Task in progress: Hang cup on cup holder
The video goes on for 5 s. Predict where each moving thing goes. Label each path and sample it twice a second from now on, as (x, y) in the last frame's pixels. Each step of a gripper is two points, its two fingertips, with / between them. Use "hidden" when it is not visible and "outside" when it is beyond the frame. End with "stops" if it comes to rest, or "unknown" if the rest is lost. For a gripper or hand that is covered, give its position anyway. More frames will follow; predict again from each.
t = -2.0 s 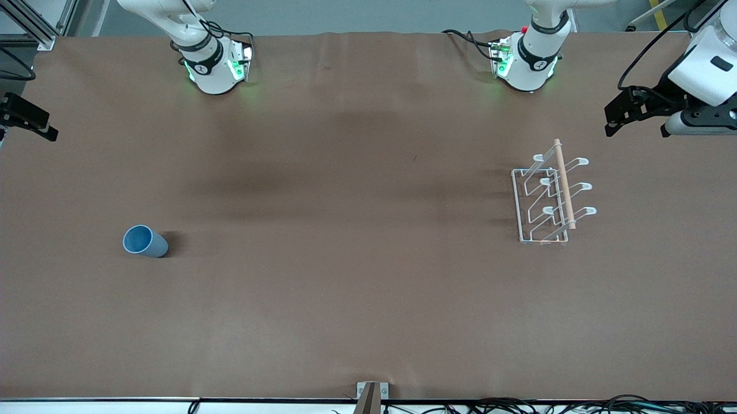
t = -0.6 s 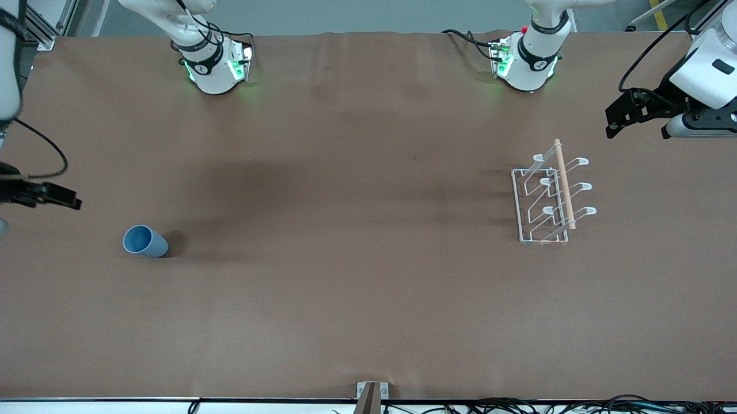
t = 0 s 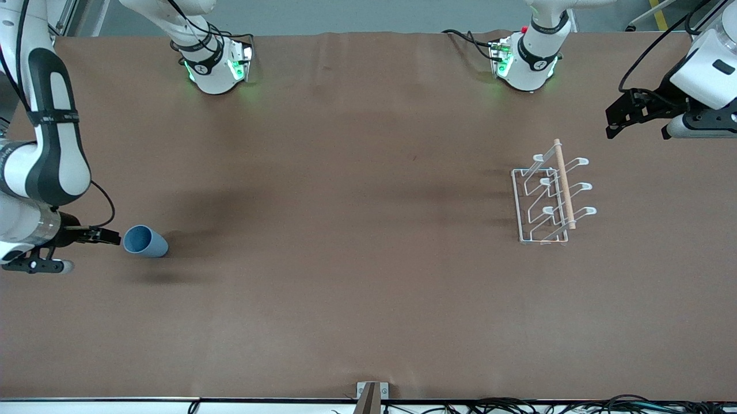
blue cup: (145, 241) (145, 241) (148, 241) (152, 240) (176, 227) (248, 196) (298, 167) (327, 149) (340, 143) (351, 134) (354, 131)
robot's left gripper: (610, 135)/(661, 135) (610, 135)/(661, 136) (610, 136)/(661, 136) (610, 136)/(661, 136) (606, 135)/(657, 136) (602, 134)/(653, 136) (570, 127)/(620, 133) (453, 84)/(496, 106) (380, 64)/(413, 99) (372, 85)/(396, 124) (362, 111)/(379, 151)
robot's right gripper: (83, 238)/(115, 240) (105, 240)/(132, 242) (119, 242)/(133, 242) (136, 239)/(137, 239) (158, 227)/(159, 227) (226, 201)/(227, 200) (290, 167)/(291, 166) (313, 154)/(314, 153) (325, 149)/(326, 148) (337, 139)/(338, 139) (339, 138)/(340, 137)

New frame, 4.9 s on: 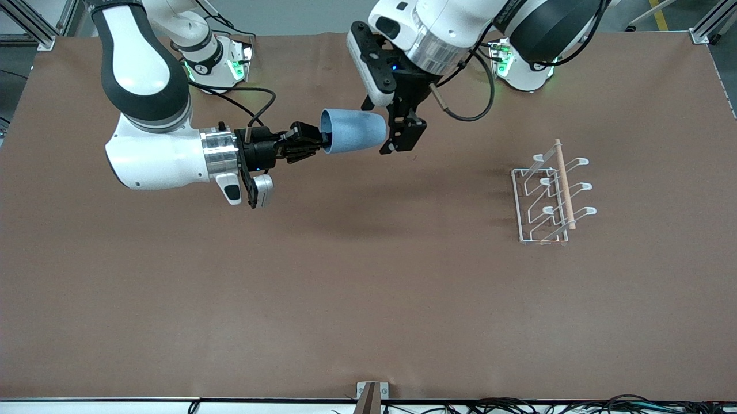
blue cup: (354, 131) (354, 131) (354, 131) (354, 132) (363, 142) (421, 163) (493, 170) (564, 174) (573, 189) (568, 194) (562, 197)
robot's left gripper: (366, 111)/(383, 151) (355, 107)/(370, 147) (350, 114)/(363, 154) (351, 124)/(361, 154) (362, 134)/(372, 163) (423, 152)/(435, 180) (500, 157)/(511, 185) (579, 160)/(588, 191) (587, 176)/(590, 206) (577, 180)/(580, 208) (574, 185)/(577, 212)
robot's right gripper: (339, 138)/(340, 137) (339, 138)/(340, 137) (339, 138)/(340, 138) (339, 139)/(340, 138) (329, 148)/(338, 134) (266, 184)/(282, 172) (163, 194)/(195, 183) (58, 176)/(109, 167) outside/(42, 146) outside/(38, 146) (6, 146)/(57, 149)

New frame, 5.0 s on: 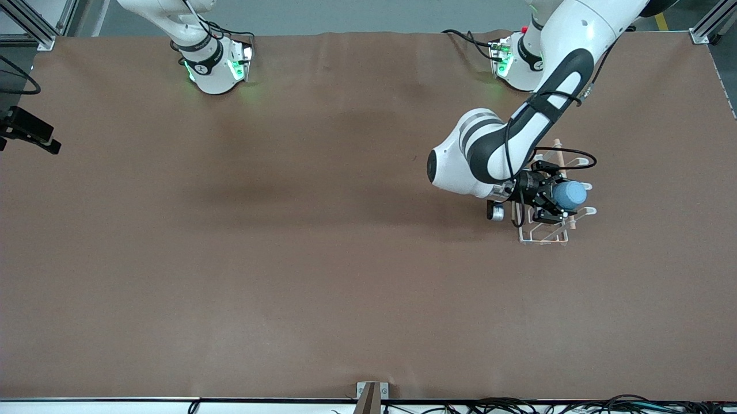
blue cup: (562, 197) (558, 203) (550, 210) (534, 217) stops
robot's left gripper: (575, 185)/(577, 211) (571, 192)/(573, 218) (566, 196)/(567, 223) (571, 196)/(576, 229) (594, 192)/(616, 225) (596, 193)/(638, 222) (542, 190)/(593, 204) (585, 174)/(642, 185) (615, 137)/(668, 141) (606, 108)/(658, 110) (606, 113)/(658, 115)

